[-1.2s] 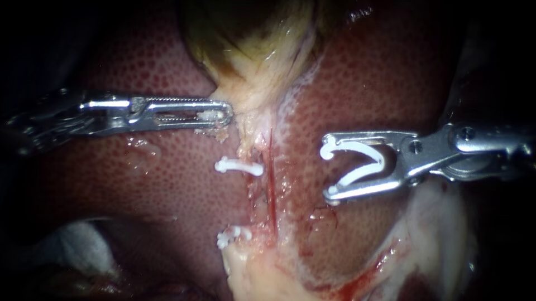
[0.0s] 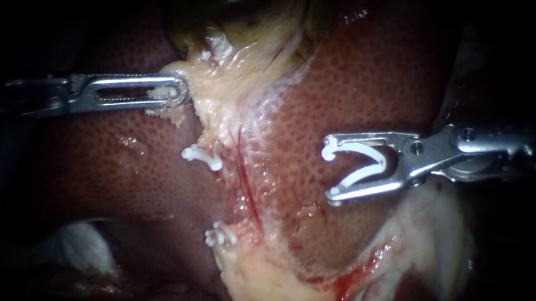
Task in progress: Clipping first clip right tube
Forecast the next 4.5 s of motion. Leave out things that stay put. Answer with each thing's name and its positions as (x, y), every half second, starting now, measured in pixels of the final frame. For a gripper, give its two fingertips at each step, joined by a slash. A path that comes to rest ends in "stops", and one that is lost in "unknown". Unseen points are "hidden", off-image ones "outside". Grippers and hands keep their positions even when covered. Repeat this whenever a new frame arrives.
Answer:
white surgical clip: (356, 166) (335, 172) (299, 189) (282, 197) (270, 201) (260, 208) (252, 217) (245, 218) stops
right gripper: (325, 139)/(327, 201) (305, 147)/(305, 205) (275, 166)/(272, 216) (262, 175)/(257, 222) (253, 181)/(246, 225) (243, 189)/(238, 231) (233, 199)/(230, 241) (226, 201)/(223, 242) (222, 204)/(219, 242) (221, 206)/(218, 240)

